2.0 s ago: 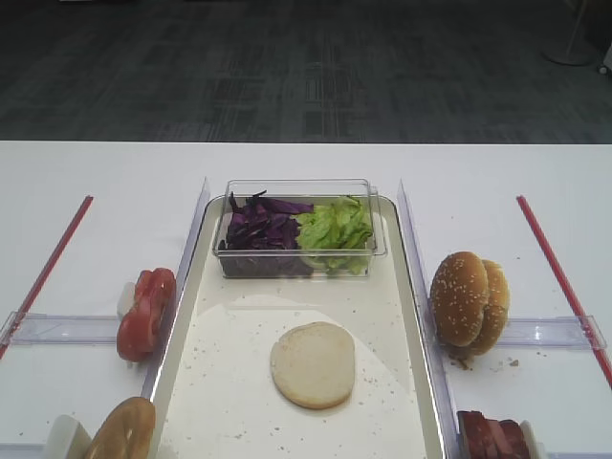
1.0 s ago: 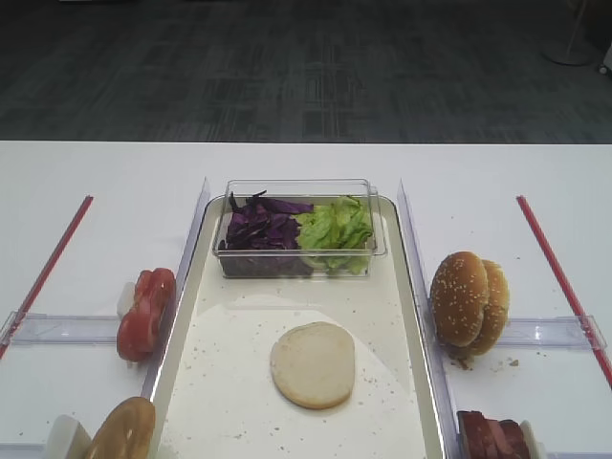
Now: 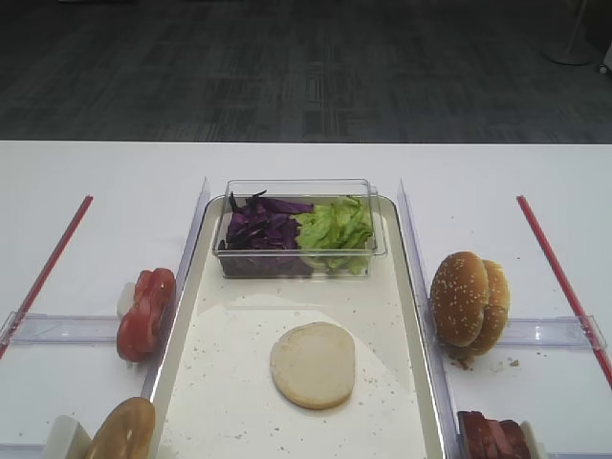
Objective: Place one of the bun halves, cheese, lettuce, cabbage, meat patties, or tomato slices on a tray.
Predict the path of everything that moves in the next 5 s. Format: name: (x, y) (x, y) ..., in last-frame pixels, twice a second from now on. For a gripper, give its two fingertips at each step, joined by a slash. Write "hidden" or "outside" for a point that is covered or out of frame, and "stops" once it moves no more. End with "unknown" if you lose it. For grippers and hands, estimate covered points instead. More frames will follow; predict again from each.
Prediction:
robot's right gripper: outside outside (597, 311)/outside (529, 211)/(594, 214) (532, 197)/(596, 202) (456, 196)/(515, 197) (354, 209)/(409, 204) (296, 217)/(351, 208) (306, 233)/(356, 219) (309, 242)/(353, 229) (320, 238)/(355, 227)

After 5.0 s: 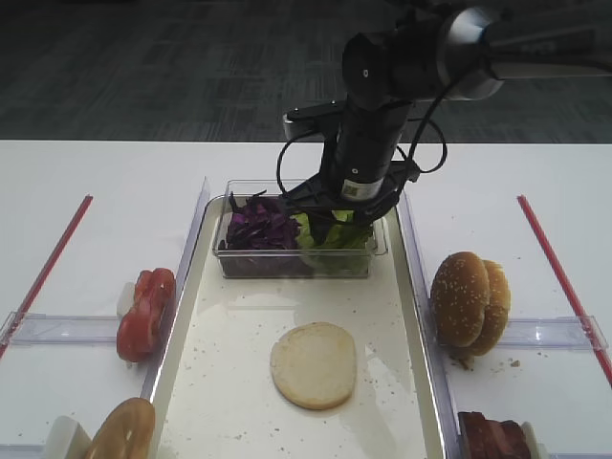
green lettuce leaf: (337, 231) (337, 231) (335, 221) (333, 210) (331, 200) (335, 180) (343, 193) (323, 194) (311, 248) (307, 344) (304, 360)
robot's right gripper: (320, 238)/(354, 227) (326, 236)/(351, 228) (338, 232)/(342, 231) (333, 211)/(337, 210) (332, 168)/(336, 166) (337, 148)/(342, 147) (344, 163)/(349, 161) (315, 164)/(319, 162) (304, 218)/(309, 217) (298, 309)/(303, 306) (298, 316)/(302, 313)

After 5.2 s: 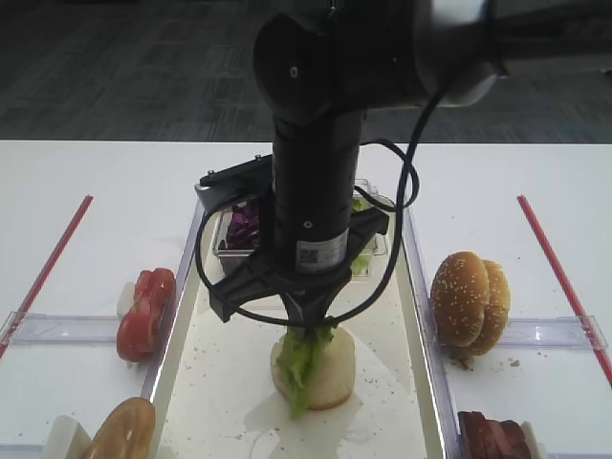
green lettuce leaf: (303, 366) (304, 366) (308, 365) (317, 375) (331, 392) stops
robot's right gripper: (298, 332)/(303, 329) (308, 335)/(312, 332) (313, 332)/(317, 329) (311, 333)/(318, 327) (290, 347)/(340, 310) (288, 347)/(340, 308) (283, 318)/(337, 281) (288, 272)/(348, 235) (325, 240)/(385, 213) (520, 167)/(585, 161) (562, 157)/outside

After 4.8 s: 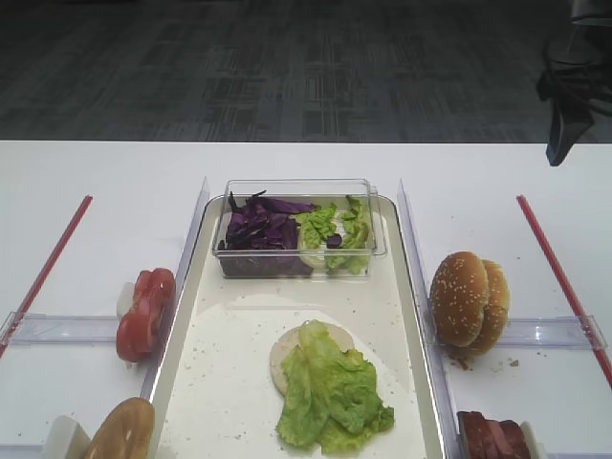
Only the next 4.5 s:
robot's right gripper: (565, 158)/outside (573, 193)/outside outside outside outside outside stops

